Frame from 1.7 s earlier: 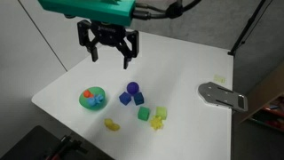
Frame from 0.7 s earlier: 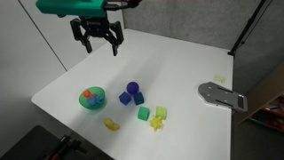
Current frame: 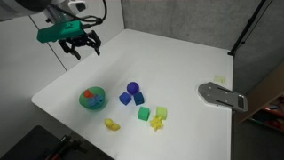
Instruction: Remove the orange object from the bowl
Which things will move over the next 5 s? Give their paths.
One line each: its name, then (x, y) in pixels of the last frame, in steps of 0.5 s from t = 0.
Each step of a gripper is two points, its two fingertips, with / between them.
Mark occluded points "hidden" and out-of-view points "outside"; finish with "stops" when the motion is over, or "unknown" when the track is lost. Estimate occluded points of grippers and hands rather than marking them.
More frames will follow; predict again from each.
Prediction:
gripper: (99, 55)/(81, 59) (99, 66)/(81, 69) (94, 79)/(78, 82) (92, 88)/(77, 90) (94, 89)/(79, 91) (95, 90)/(80, 92) (98, 88)/(84, 92) (100, 88)/(86, 93) (97, 92)/(83, 97) (96, 92)/(82, 98) (96, 93)/(81, 99)

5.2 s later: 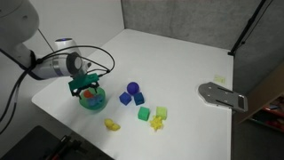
orange toy: (88, 94) (88, 94) (88, 94) (90, 94) (91, 94) (93, 91) (95, 81) (100, 72) (108, 70) (115, 76) (118, 83)
gripper: (96, 93)/(82, 99) (96, 93)/(82, 99) (96, 91)/(83, 97) (96, 92)/(82, 98) (93, 95)/(87, 98) (95, 91)/(90, 93) (98, 81)/(93, 82) (100, 69)/(94, 70) (111, 68)/(106, 69) (118, 75)/(113, 75) (121, 82)/(116, 81)

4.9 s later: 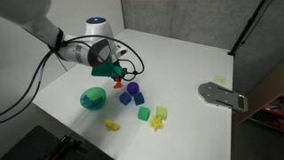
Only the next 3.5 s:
orange toy: (118, 83) (121, 85) (119, 88) stops
gripper: (120, 81)/(116, 81) (123, 83)/(119, 83) (126, 84)/(115, 84) (123, 85)/(108, 84) (119, 79)/(104, 77) (117, 68)/(100, 65) (111, 58)/(91, 55) (100, 49)/(78, 46)

